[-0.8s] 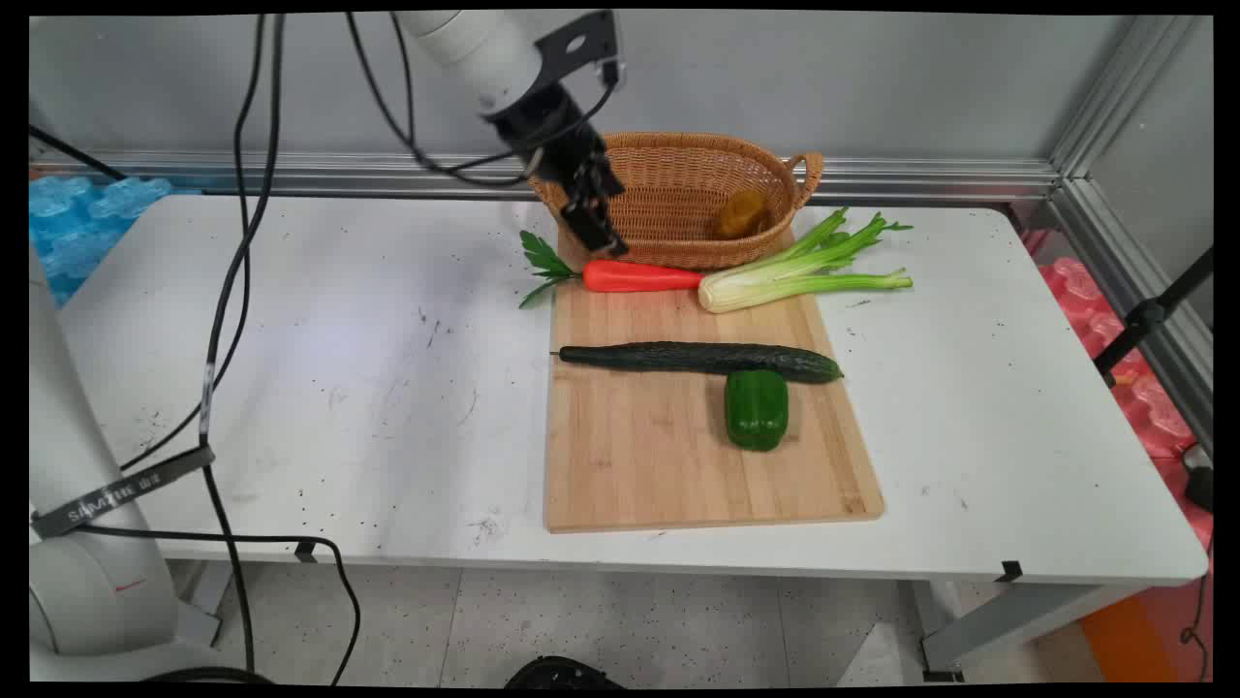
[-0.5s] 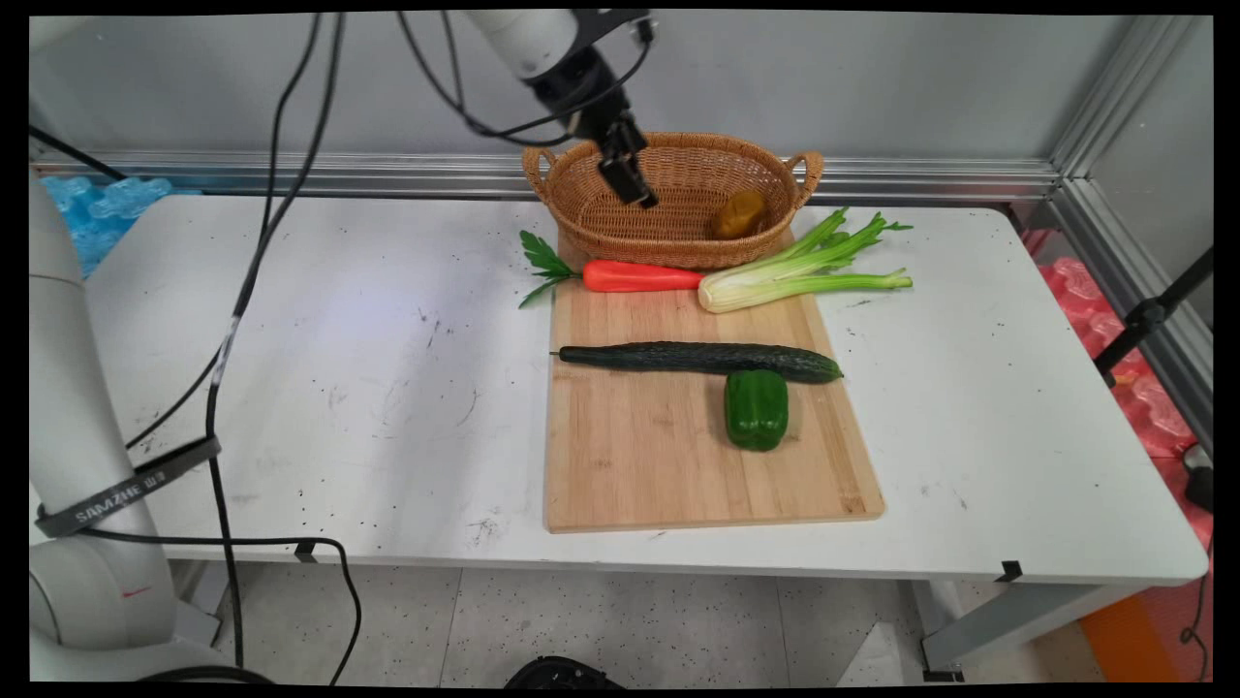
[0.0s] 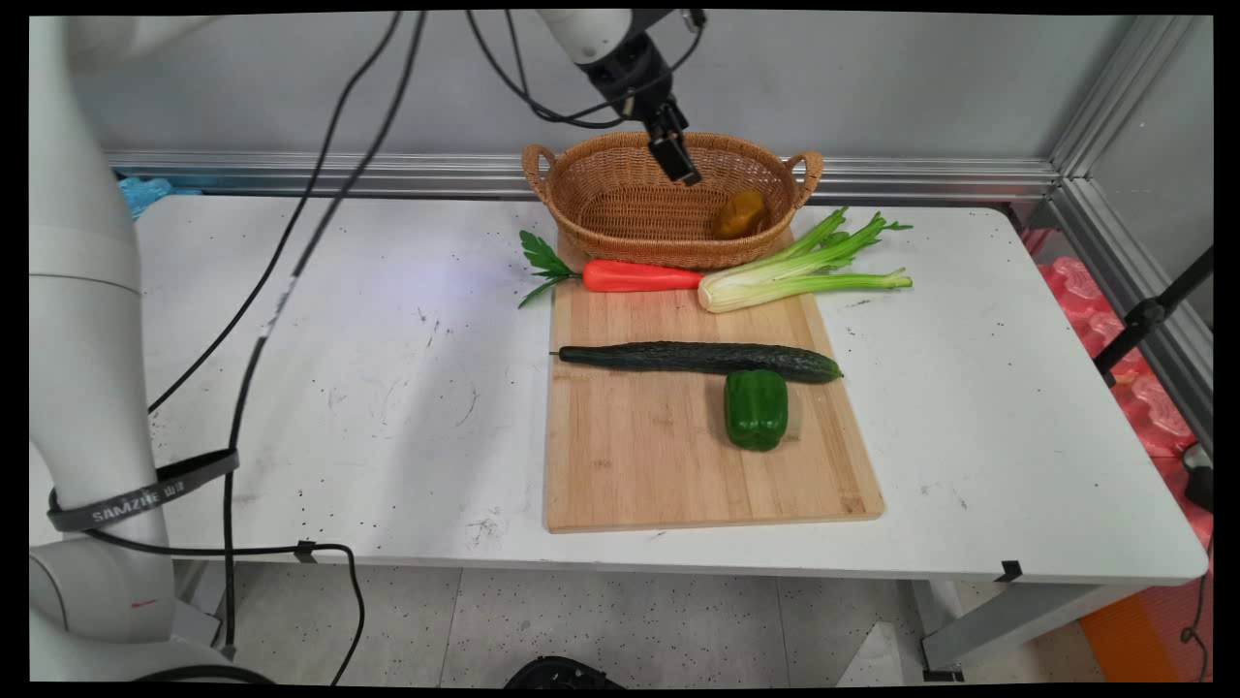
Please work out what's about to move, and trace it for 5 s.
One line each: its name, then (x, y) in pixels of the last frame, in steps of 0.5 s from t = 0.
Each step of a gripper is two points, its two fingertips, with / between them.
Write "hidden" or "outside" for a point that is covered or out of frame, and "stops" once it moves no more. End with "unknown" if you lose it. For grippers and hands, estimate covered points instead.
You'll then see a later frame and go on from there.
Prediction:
brown potato: (738, 213) (738, 213) (738, 213) (738, 213) (738, 213) (737, 213) (738, 195) (743, 175) (744, 185) (715, 233) (671, 290)
robot gripper: (692, 182)/(678, 136) (724, 186)/(709, 143) (737, 201)/(721, 158) (748, 216)/(731, 173) (753, 228)/(737, 185) (751, 228)/(740, 196) (754, 209)/(743, 182) (762, 191)/(750, 163) (764, 201)/(752, 171) (733, 253)/(725, 217) (685, 313)/(681, 272)

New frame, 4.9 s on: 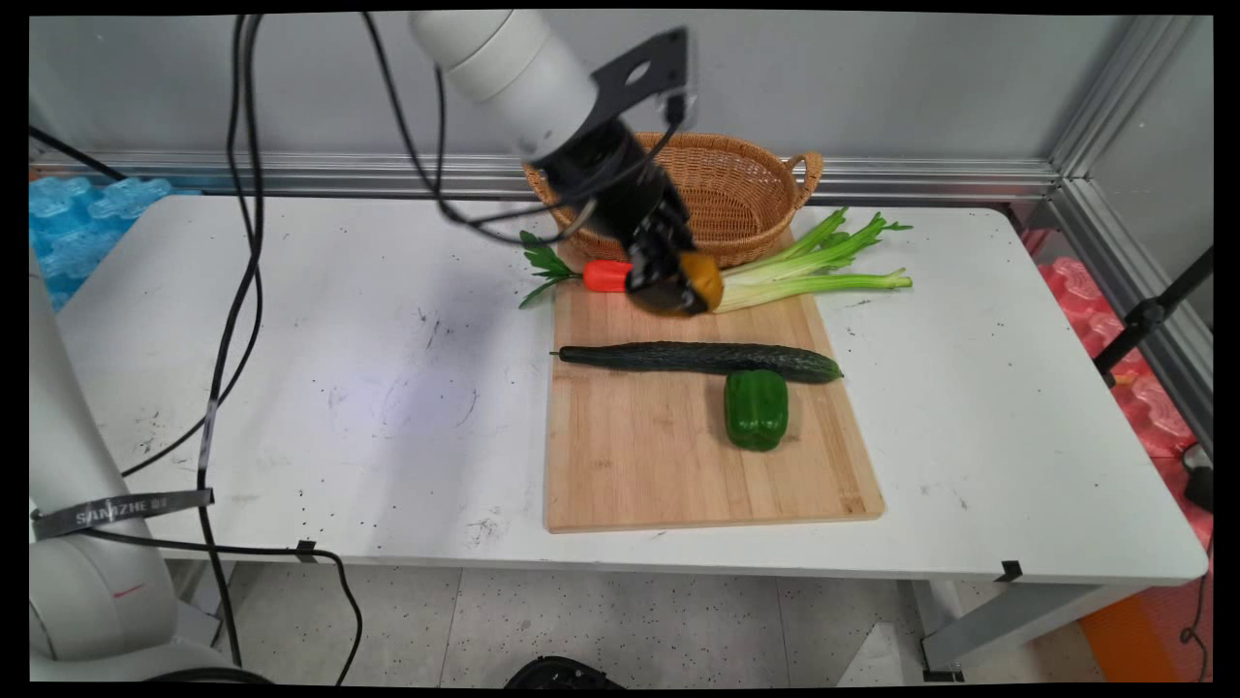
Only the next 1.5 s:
brown potato: (674, 283) (652, 334) (638, 376) (641, 399)
robot gripper: (688, 306)/(684, 266) (666, 360)/(665, 317) (651, 403)/(651, 359) (653, 426)/(653, 381)

